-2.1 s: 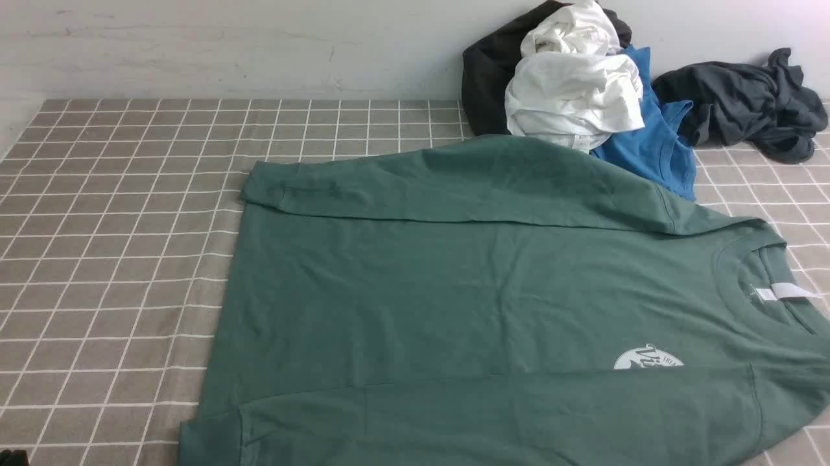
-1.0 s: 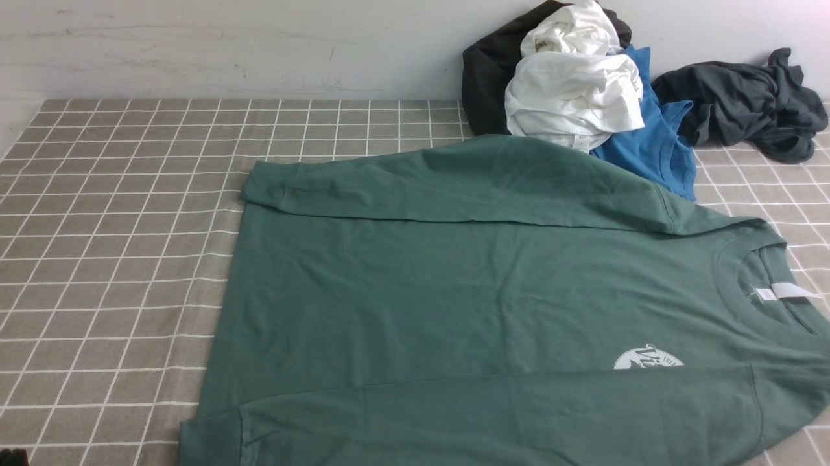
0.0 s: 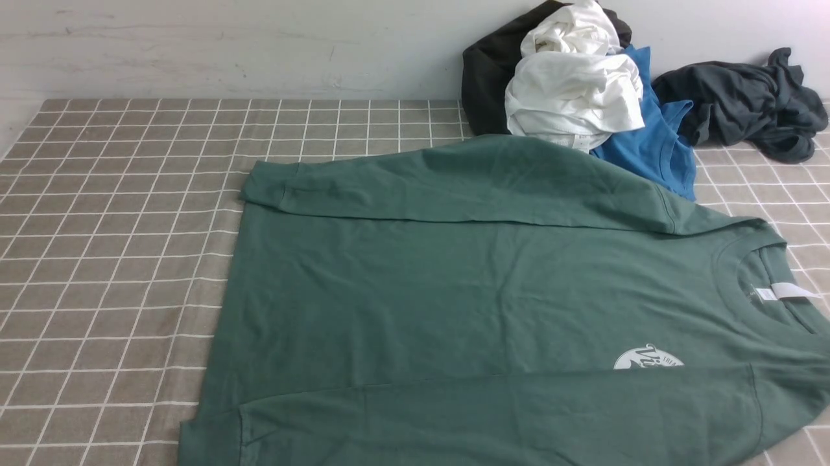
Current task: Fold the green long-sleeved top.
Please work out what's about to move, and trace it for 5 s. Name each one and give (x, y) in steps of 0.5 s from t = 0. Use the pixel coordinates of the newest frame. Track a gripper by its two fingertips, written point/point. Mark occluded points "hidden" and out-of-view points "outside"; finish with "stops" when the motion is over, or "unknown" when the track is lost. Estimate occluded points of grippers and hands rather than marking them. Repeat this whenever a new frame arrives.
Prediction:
robot's left gripper: outside (42, 322)/(42, 322) (143, 447)/(183, 446) (195, 430)/(201, 430) (185, 277)/(188, 277) (225, 197)/(258, 201) (247, 188)/(273, 188) (253, 165)/(253, 165) (235, 191)/(266, 194) (244, 182)/(244, 182) (229, 241)/(229, 241)
robot's right gripper: outside outside (759, 387)/(759, 387) (677, 357)/(677, 357) (675, 347)/(675, 347) (674, 344)/(674, 344) stops

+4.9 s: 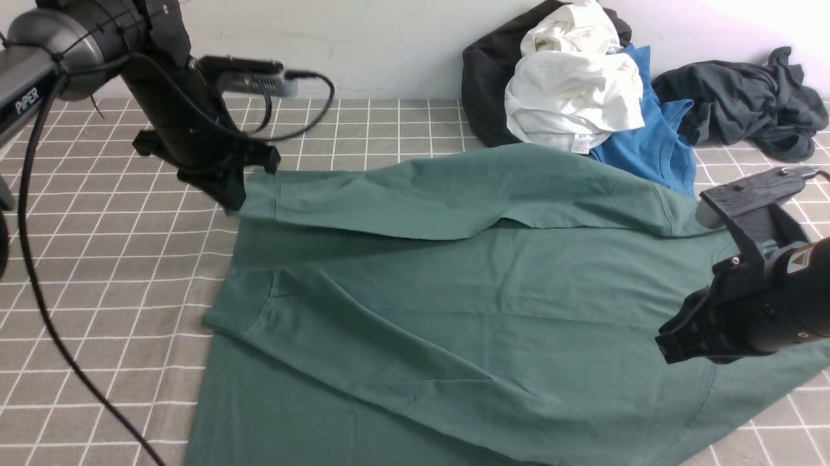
green long-sleeved top: (492, 318) (488, 326) (488, 326) (488, 326) (488, 326) (486, 326) (484, 324) (481, 308) (478, 283) (475, 258) (475, 254)
robot's left gripper: (236, 211)/(237, 211) (206, 291)/(208, 292) (196, 438)/outside outside outside (132, 435)/(134, 438) (139, 432)/(141, 434) (130, 429)/(132, 431) (190, 203)/(193, 204) (226, 159)/(236, 162) (175, 91)/(213, 103)
robot's right gripper: (670, 339)/(670, 339) (665, 341)/(665, 341) (654, 361)/(654, 361) (621, 369)/(621, 369) (622, 368)/(622, 368) (684, 356)/(689, 343) (722, 462)/(718, 416) (743, 404)/(743, 402) (700, 242)/(702, 241) (645, 209)/(656, 201) (555, 218)/(566, 211)

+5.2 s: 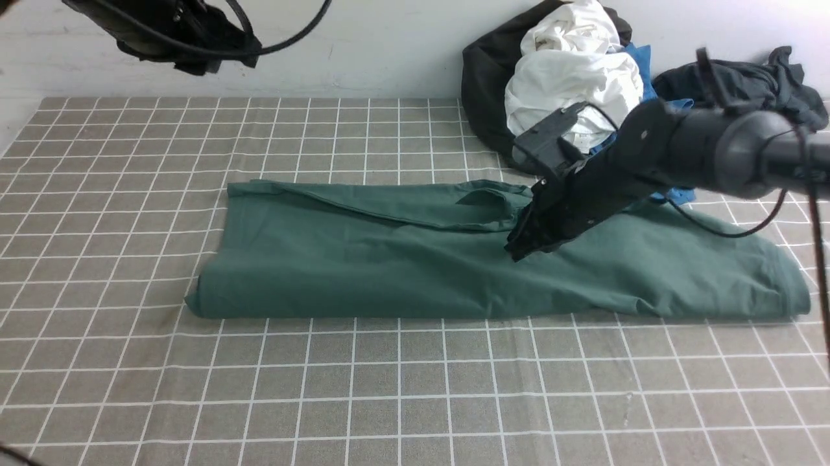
green long-sleeved top: (475, 255) (475, 251) (475, 249) (475, 249) (508, 241) (470, 245) (431, 250) (401, 254) stops
robot's left gripper: (188, 49)/(212, 56) outside outside (18, 359)/(18, 359) (23, 355)/(23, 355) (34, 352)/(34, 352) (35, 352)/(35, 352) (29, 343)/(29, 343) outside outside outside
robot's right gripper: (514, 245)/(515, 244) (550, 133)/(552, 132) (721, 223)/(762, 221) (749, 298)/(795, 300) (798, 171)/(803, 171) (389, 173)/(393, 172) (268, 170)/(294, 167) (296, 252)/(302, 249) (282, 161)/(282, 161) outside outside

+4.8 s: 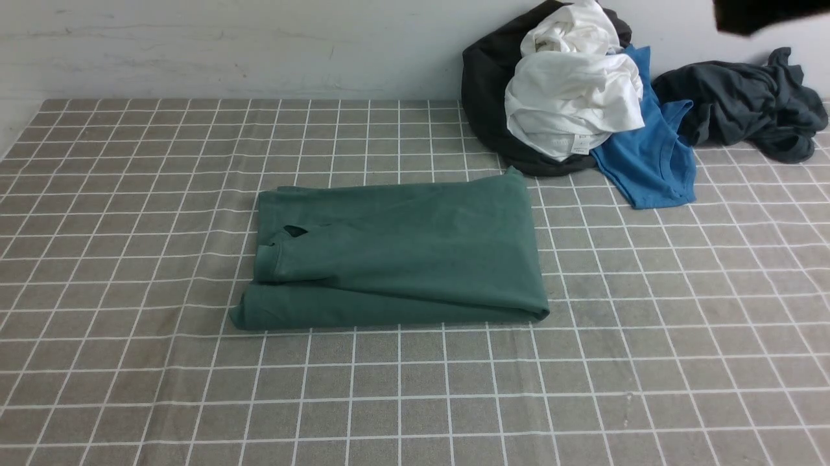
robot's right gripper: outside outside (782, 395)/(782, 395) outside outside stops

